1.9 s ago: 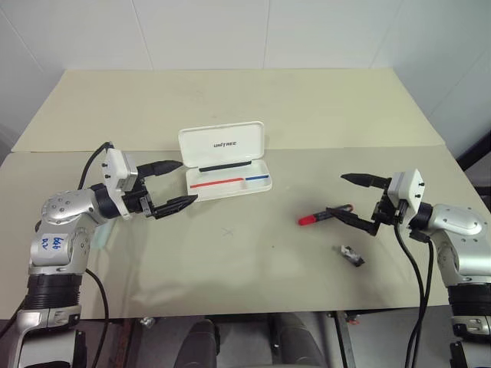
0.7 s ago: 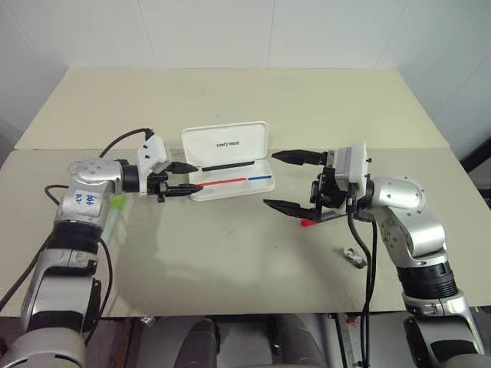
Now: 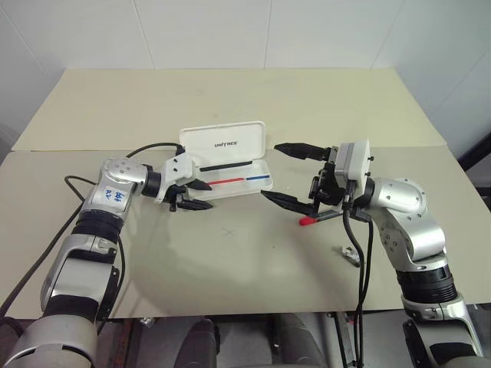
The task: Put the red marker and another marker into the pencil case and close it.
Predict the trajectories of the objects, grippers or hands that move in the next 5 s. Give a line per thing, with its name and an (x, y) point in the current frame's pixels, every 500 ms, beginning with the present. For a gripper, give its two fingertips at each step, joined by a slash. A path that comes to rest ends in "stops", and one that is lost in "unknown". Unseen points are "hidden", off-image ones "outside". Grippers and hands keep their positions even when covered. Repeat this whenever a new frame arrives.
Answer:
white pencil case: (226, 161) (226, 161) (229, 173) (233, 194) (236, 214) stops
red marker: (325, 215) (325, 215) (325, 215) (325, 215) (325, 215) (325, 215) (325, 215) (323, 216) (312, 224) (301, 231) (283, 231)
left gripper: (213, 189)/(213, 206) (213, 192)/(214, 200) (211, 205)/(213, 212) (212, 227)/(213, 233) (214, 247)/(215, 255) (233, 239)/(232, 260) (216, 194)/(216, 239) (182, 172)/(186, 219) (178, 180)/(181, 223) (173, 187)/(175, 228) (169, 193)/(170, 232)
right gripper: (274, 146)/(260, 191) (275, 146)/(261, 190) (282, 159)/(271, 205) (295, 166)/(284, 210) (308, 172)/(297, 214) (309, 170)/(300, 212) (321, 179)/(319, 216) (313, 199)/(319, 229) (308, 211)/(312, 235) (302, 223)/(305, 240) (288, 226)/(289, 241)

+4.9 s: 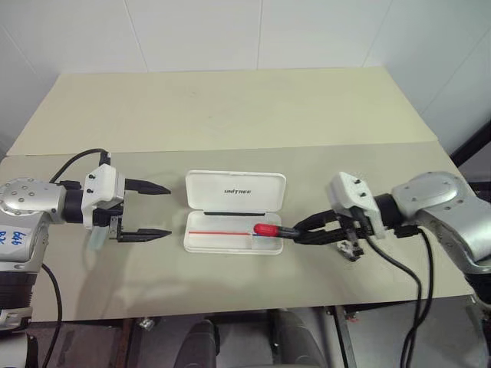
red marker: (288, 232) (266, 228) (244, 223) (231, 220) stops
translucent marker with green cap: (104, 225) (102, 226) (99, 227) (97, 228) (97, 228) (97, 228) (101, 227) (110, 225) (120, 222) (142, 221) (174, 228)
left gripper: (171, 192)/(172, 232) (162, 196)/(164, 236) (152, 201)/(156, 241) (139, 201)/(147, 241) (103, 193)/(126, 224) (61, 214)/(106, 232) (59, 234)/(104, 244) (80, 234)/(112, 242) (101, 234)/(120, 241) (129, 230)/(141, 239) (161, 231)/(168, 243)
right gripper: (292, 228)/(294, 241) (270, 219)/(272, 242) (248, 211)/(250, 243) (234, 198)/(237, 235) (237, 170)/(243, 215) (237, 144)/(245, 194) (238, 135)/(245, 188) (243, 135)/(247, 187) (249, 134)/(249, 185) (262, 140)/(260, 189) (278, 156)/(275, 203)

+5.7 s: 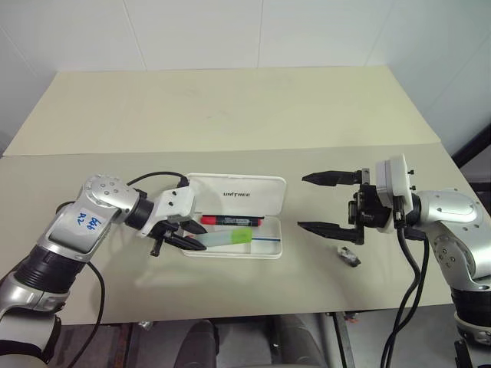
small black and white eraser: (351, 255) (351, 255) (351, 255) (351, 255) (351, 255) (351, 255) (351, 255) (350, 252) (325, 243) (277, 232) (264, 242)
left gripper: (207, 232)/(207, 248) (202, 234)/(201, 251) (203, 232)/(201, 251) (210, 224)/(204, 257) (203, 209)/(203, 247) (199, 197)/(203, 239) (198, 198)/(201, 241) (197, 199)/(199, 241) (194, 199)/(197, 242) (189, 203)/(193, 246) (188, 207)/(191, 250)
right gripper: (302, 179)/(297, 223) (302, 175)/(297, 220) (303, 173)/(296, 218) (306, 179)/(300, 221) (335, 203)/(330, 240) (356, 228)/(350, 261) (348, 240)/(342, 264) (341, 247)/(338, 259) (315, 238)/(317, 247) (266, 227)/(269, 236) (254, 235)/(258, 248)

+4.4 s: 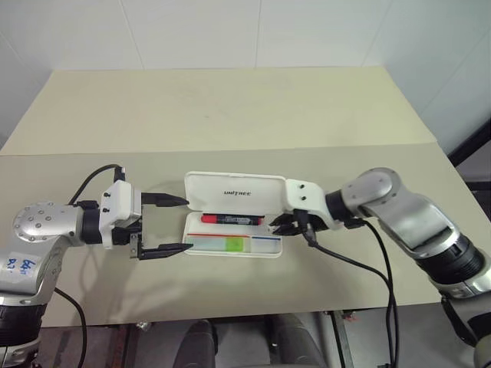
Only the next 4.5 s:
white pencil case: (236, 214) (236, 214) (236, 214) (236, 214) (236, 214) (236, 214) (236, 214) (236, 218) (235, 225) (234, 232)
small black and white eraser: (280, 229) (264, 242) (264, 243) (265, 243) (265, 243) (265, 243) (265, 243) hidden hidden hidden
left gripper: (189, 202)/(193, 245) (188, 207)/(191, 251) (188, 206)/(191, 249) (183, 203)/(189, 246) (157, 194)/(166, 233) (148, 180)/(151, 190) (177, 168)/(178, 172) (202, 179)/(203, 183) (216, 196)/(216, 200) (229, 214)/(229, 217)
right gripper: (269, 225)/(272, 233) (254, 238)/(257, 248) (255, 222)/(260, 248) (260, 203)/(267, 243) (294, 174)/(295, 218) (310, 163)/(308, 205) (310, 165)/(308, 204) (309, 171)/(306, 210) (308, 174)/(305, 212) (308, 177)/(304, 215)

